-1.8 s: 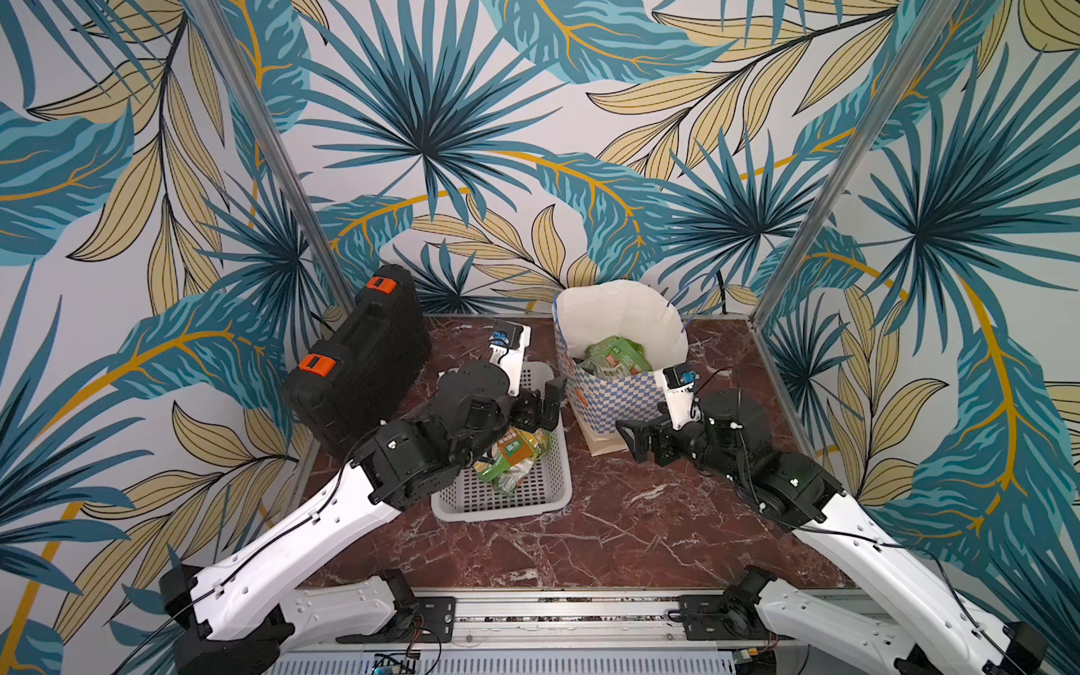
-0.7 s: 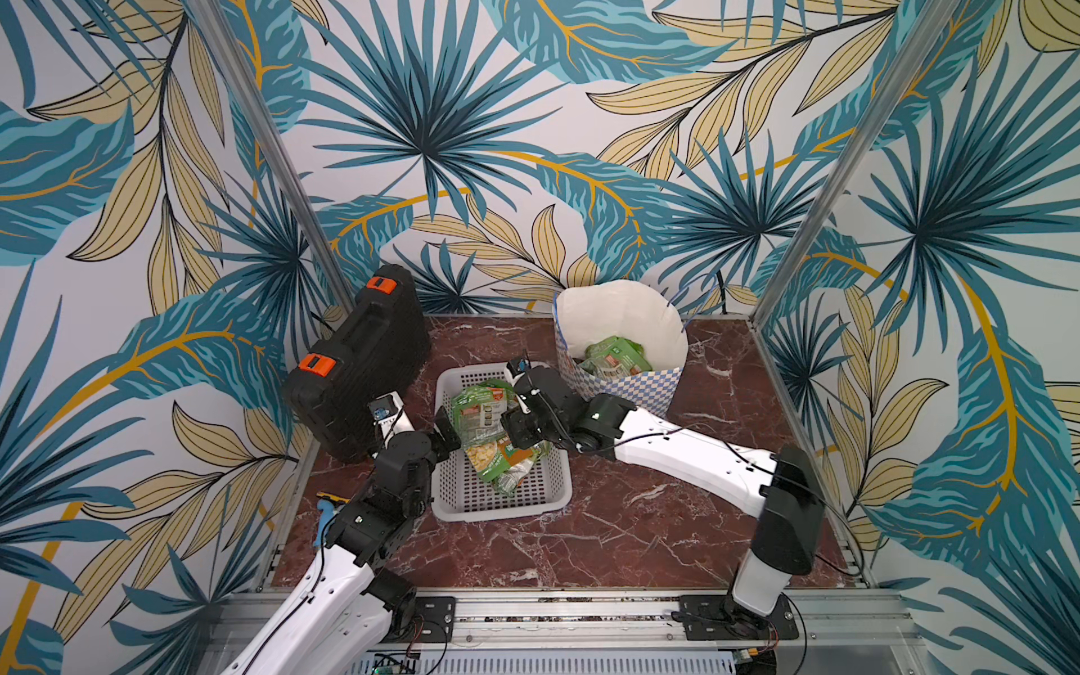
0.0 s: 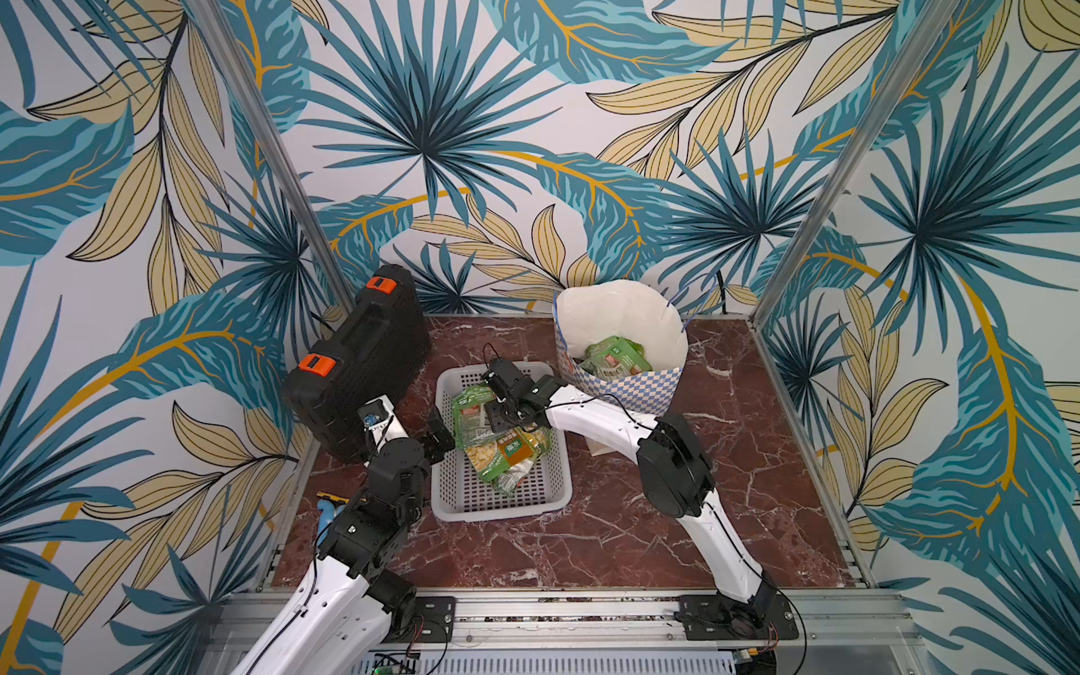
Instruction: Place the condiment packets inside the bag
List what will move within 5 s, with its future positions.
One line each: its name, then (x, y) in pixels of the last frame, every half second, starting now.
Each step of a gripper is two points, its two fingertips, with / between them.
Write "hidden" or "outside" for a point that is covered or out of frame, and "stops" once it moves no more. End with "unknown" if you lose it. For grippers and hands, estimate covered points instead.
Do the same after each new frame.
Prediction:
green packet with white label: (481, 415) (466, 413) (462, 398) (518, 352) (624, 316) (613, 359) stops
robot's left gripper: (389, 428)/(436, 409) (390, 428)/(437, 409) (391, 428)/(438, 409) (385, 429)/(431, 409) (398, 426)/(445, 410) (417, 429)/(463, 419) (422, 429)/(468, 419) (437, 423)/(481, 417) (463, 429)/(501, 428) (475, 444)/(513, 448) (482, 453)/(501, 456)
robot's right gripper: (490, 412)/(509, 405) (484, 409)/(485, 409) (487, 390)/(487, 390) (544, 354)/(544, 354) (654, 323)/(654, 323) (623, 340)/(651, 335) (629, 379)/(672, 365) (611, 434)/(645, 405) (604, 444)/(635, 413) stops

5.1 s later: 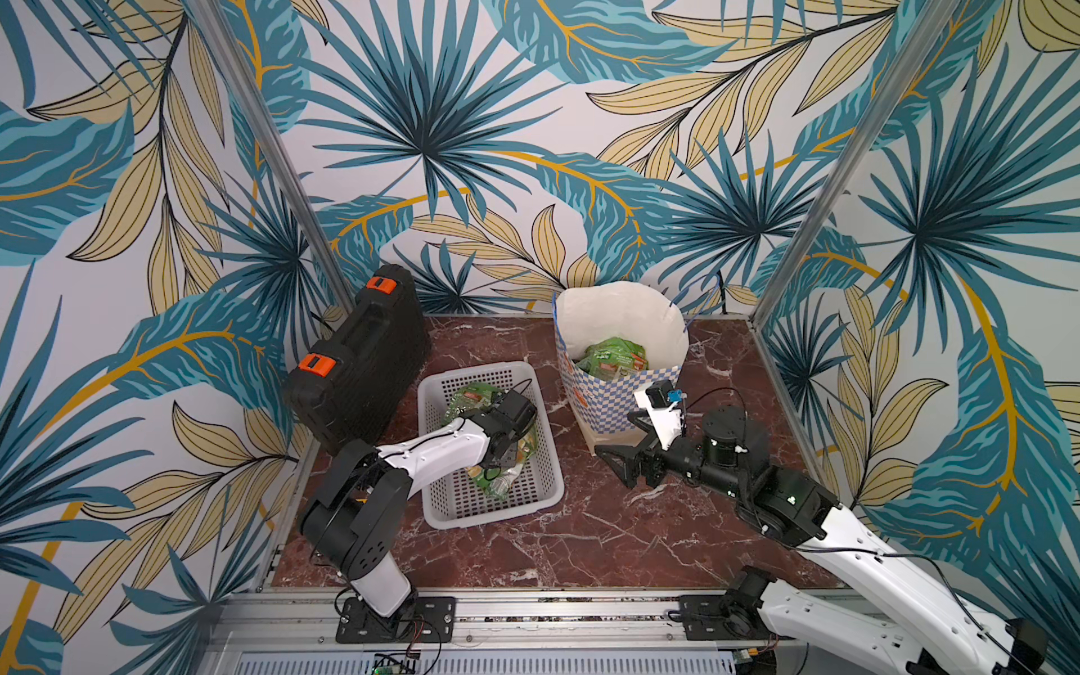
orange and green packet: (496, 452) (491, 444) (488, 439) (489, 437) (491, 432) (490, 427) (489, 421) (493, 406) (529, 366) (604, 332) (604, 350)
robot's left gripper: (486, 452)/(496, 453) (477, 436)/(486, 437) (462, 463)/(501, 450) (467, 467)/(504, 444) (455, 472)/(489, 444) (475, 463)/(491, 448) (474, 444)/(480, 439) (486, 405)/(486, 404) (531, 367)/(532, 367) (616, 327)/(617, 327) (595, 310)/(636, 314)
robot's right gripper: (595, 447)/(626, 416) (594, 447)/(625, 416) (592, 448)/(624, 416) (592, 448)/(624, 417) (591, 449)/(623, 417) (592, 449)/(623, 417) (591, 449)/(623, 417) (592, 447)/(624, 416) (605, 428)/(645, 405) (621, 415)/(667, 398) (623, 415)/(670, 398)

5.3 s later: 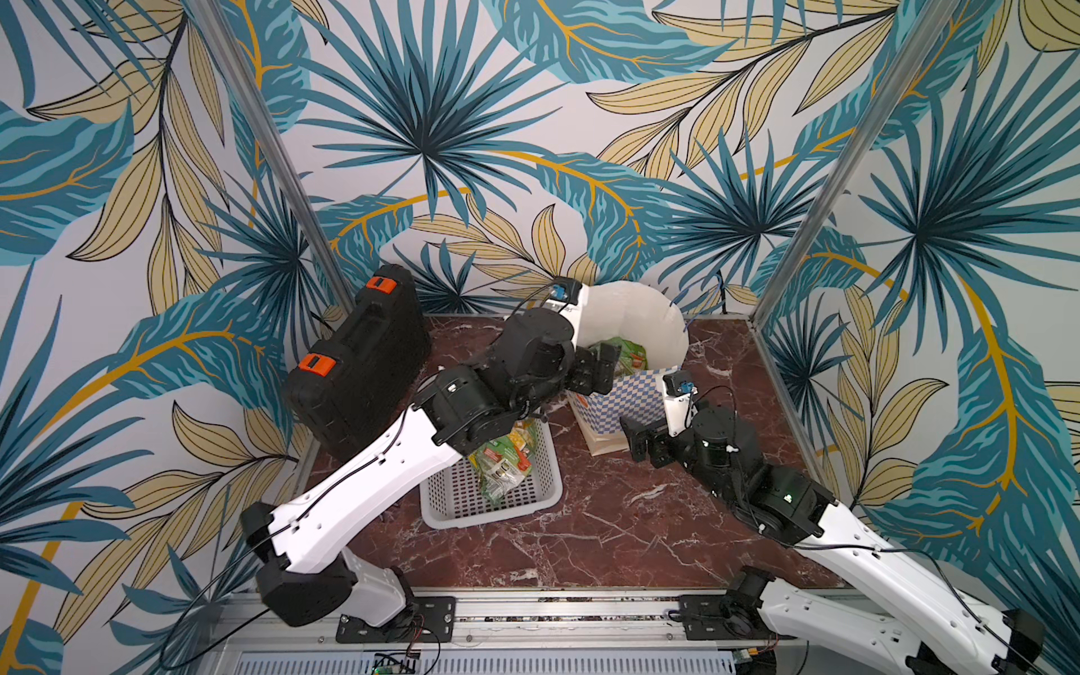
green packet with red details: (499, 466) (499, 466) (499, 466) (501, 467) (501, 467) (505, 465) (512, 449) (517, 398) (582, 337) (603, 354) (605, 358)
robot's left gripper: (568, 336)/(620, 349) (473, 398)/(525, 405) (409, 429)/(456, 418) (393, 436)/(438, 417) (391, 437)/(436, 417) (388, 441)/(433, 421) (386, 441)/(432, 420) (385, 440)/(430, 420) (387, 440)/(432, 420) (399, 435)/(444, 418) (425, 438)/(468, 428)
robot's right gripper: (621, 416)/(667, 399) (606, 426)/(648, 404) (537, 449)/(565, 419) (477, 460)/(504, 436) (483, 480)/(509, 458) (495, 487)/(504, 478) (500, 459)/(502, 457) (516, 398)/(518, 397) (587, 338)/(590, 337) (597, 332)/(618, 327) (583, 378)/(616, 361)

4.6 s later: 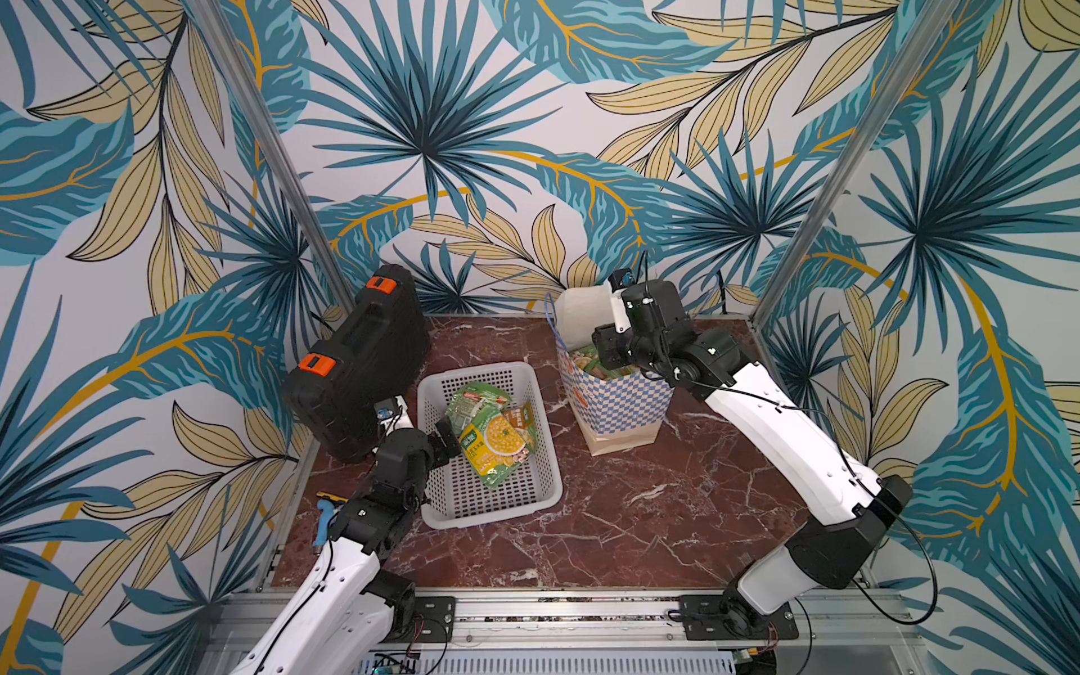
yellow and green packet: (494, 447) (494, 447) (494, 447) (497, 447) (501, 443) (495, 425) (524, 378) (579, 317) (610, 325) (600, 357) (596, 359)
robot's left gripper: (403, 435)/(448, 419) (428, 439)/(471, 429) (448, 432)/(489, 426) (458, 444)/(494, 439) (481, 439)/(483, 439) (469, 421)/(472, 420) (490, 388)/(493, 388) (549, 315)/(553, 315) (589, 314)/(594, 315) (573, 317)/(616, 329) (497, 368)/(549, 378)
robot's right gripper: (593, 335)/(616, 329) (579, 389)/(614, 370) (560, 453)/(594, 419) (553, 456)/(586, 421) (552, 456)/(584, 421) (555, 448)/(590, 416) (576, 429)/(618, 404) stops

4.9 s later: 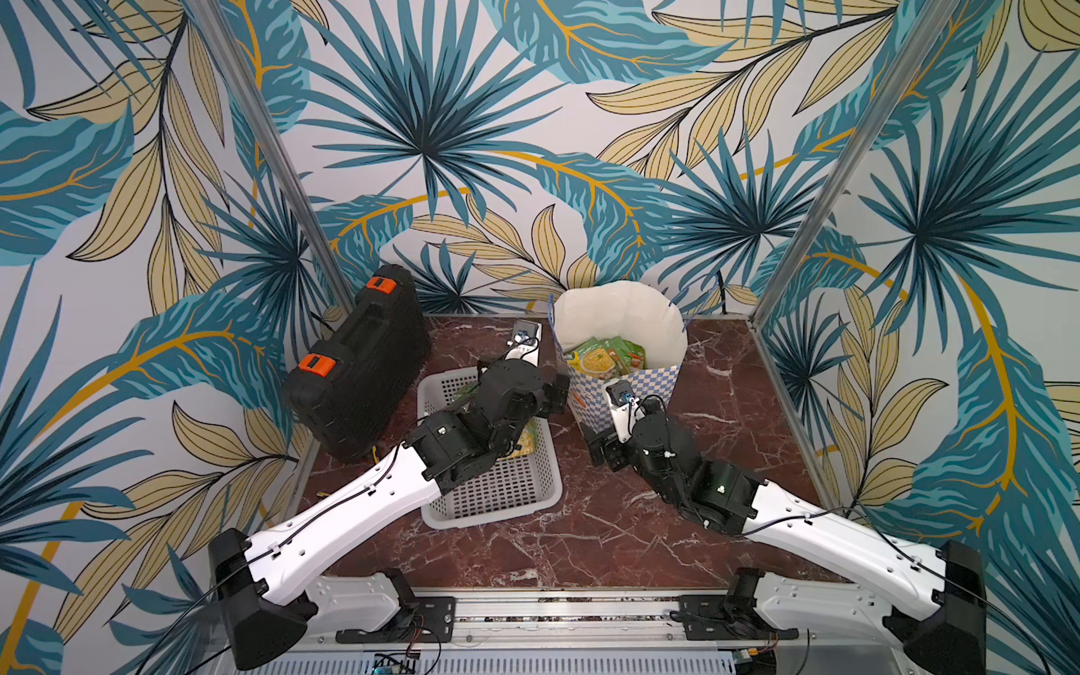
green and white packet: hidden (478, 410) (478, 410) (478, 410) (478, 410) (478, 410) (479, 404) (487, 358) (546, 332) (587, 338) (609, 355)
robot's left gripper: (509, 356)/(562, 367) (439, 406)/(487, 404) (415, 426)/(459, 411) (404, 428)/(448, 409) (397, 428)/(441, 407) (397, 428)/(441, 408) (397, 427)/(441, 407) (394, 427)/(438, 407) (396, 427)/(440, 407) (401, 426)/(444, 407) (414, 427)/(457, 411)
robot's right gripper: (581, 422)/(625, 400) (568, 430)/(609, 405) (511, 437)/(542, 409) (479, 433)/(501, 414) (470, 417)/(489, 400) (477, 413)/(480, 409) (484, 406)/(484, 406) (500, 366)/(500, 365) (556, 344)/(557, 343) (621, 337)/(621, 336) (612, 359)/(635, 355)

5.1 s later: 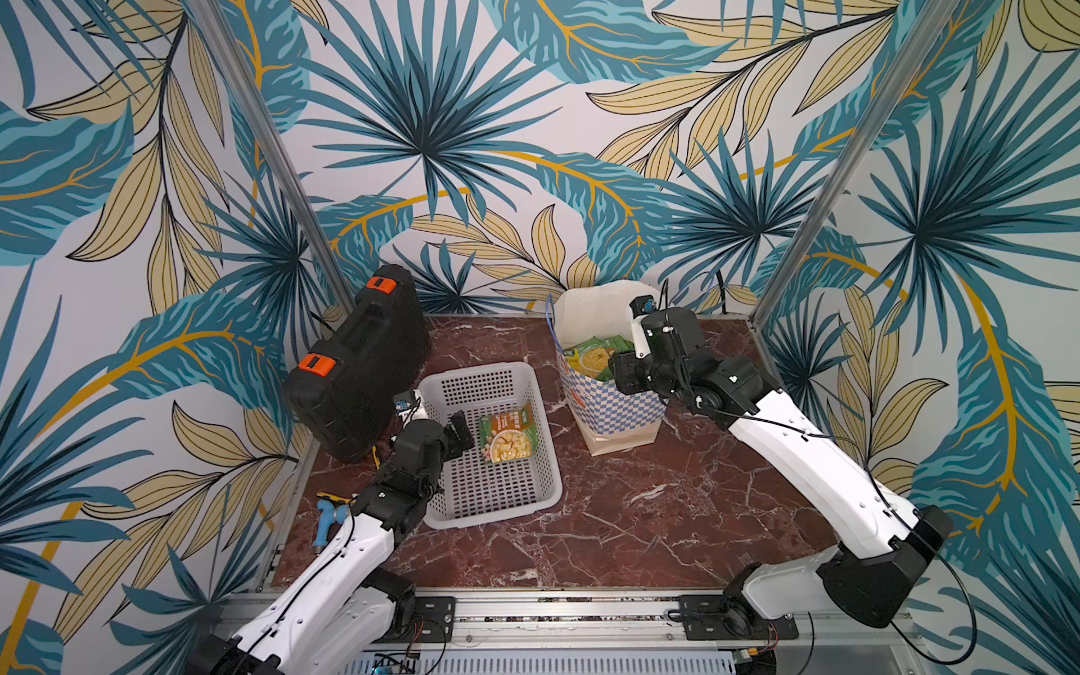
orange packet with soup picture: (508, 435) (508, 435) (508, 435) (508, 435) (506, 429) (495, 405) (511, 352) (577, 337) (631, 337) (621, 356) (618, 361)
robot's left gripper: (419, 428)/(462, 414) (439, 427)/(481, 417) (463, 426)/(503, 419) (476, 438)/(517, 439) (493, 432)/(500, 432) (481, 413)/(485, 413) (503, 358)/(507, 358) (588, 318)/(593, 319) (608, 337)/(614, 339) (586, 326)/(631, 337) (518, 301)/(570, 304)
robot's right gripper: (609, 360)/(633, 355) (591, 401)/(630, 382) (585, 433)/(623, 406) (585, 428)/(626, 403) (584, 427)/(625, 402) (588, 423)/(630, 401) (618, 409)/(666, 396) (644, 403)/(697, 399) (650, 402)/(703, 400) (655, 393)/(708, 392) (670, 315)/(720, 323)

